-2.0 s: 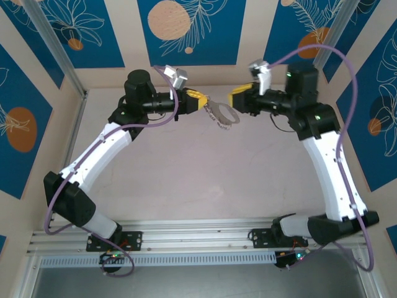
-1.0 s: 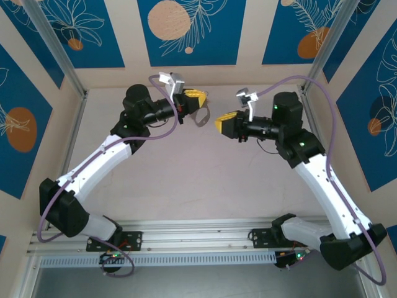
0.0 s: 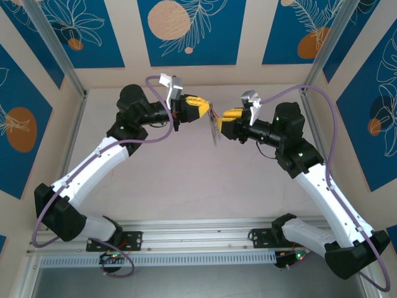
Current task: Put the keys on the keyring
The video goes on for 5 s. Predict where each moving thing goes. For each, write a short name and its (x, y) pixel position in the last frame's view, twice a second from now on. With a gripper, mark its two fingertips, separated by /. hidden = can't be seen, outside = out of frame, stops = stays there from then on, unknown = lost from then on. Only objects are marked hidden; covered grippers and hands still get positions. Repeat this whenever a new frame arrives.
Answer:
robot's right gripper: (218, 120)/(224, 114) (212, 123)/(219, 116) (212, 117)/(216, 112) (213, 117)/(213, 117) (220, 117)/(220, 116) (222, 115)/(222, 115) (216, 113)/(216, 113) (220, 116)/(221, 116) (219, 119)/(220, 119) (220, 115)/(220, 115) (218, 115)/(218, 115)

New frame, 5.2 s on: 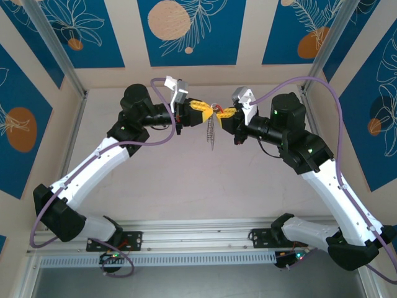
metal keyring holder plate: (211, 130) (211, 129) (212, 127) (213, 123) (203, 127) (187, 130) (183, 139) (186, 151) (185, 158) stops
red-headed key: (219, 110) (221, 110) (221, 109) (217, 107) (208, 112) (196, 128) hidden hidden (172, 179) stops
robot's left gripper: (212, 111)/(212, 111) (212, 109)/(212, 109) (212, 109)/(213, 111) (205, 106)/(210, 115) (178, 103)/(189, 110) (171, 106)/(182, 112) (170, 108)/(181, 113) (170, 110)/(181, 114) (170, 110)/(183, 115) (136, 116)/(159, 119) (114, 143)/(138, 144)
robot's right gripper: (218, 115)/(218, 115) (222, 114)/(222, 114) (222, 113)/(222, 113) (219, 112)/(219, 112) (208, 113)/(208, 113) (193, 118)/(193, 118) (193, 159)/(193, 159) (191, 165)/(191, 165) (180, 177)/(191, 168) (220, 135)/(237, 132) (252, 133)/(273, 137)

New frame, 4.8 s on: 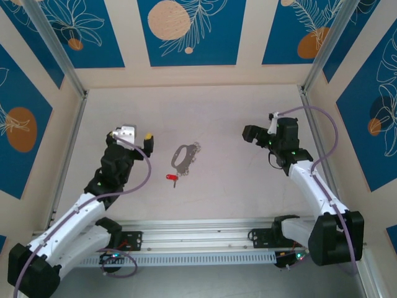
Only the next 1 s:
robot's left gripper: (121, 131)/(146, 133) (111, 150)/(134, 150) (118, 141)/(139, 143)
robot's right gripper: (247, 129)/(266, 134) (255, 142)/(275, 145) (252, 140)/(271, 141)

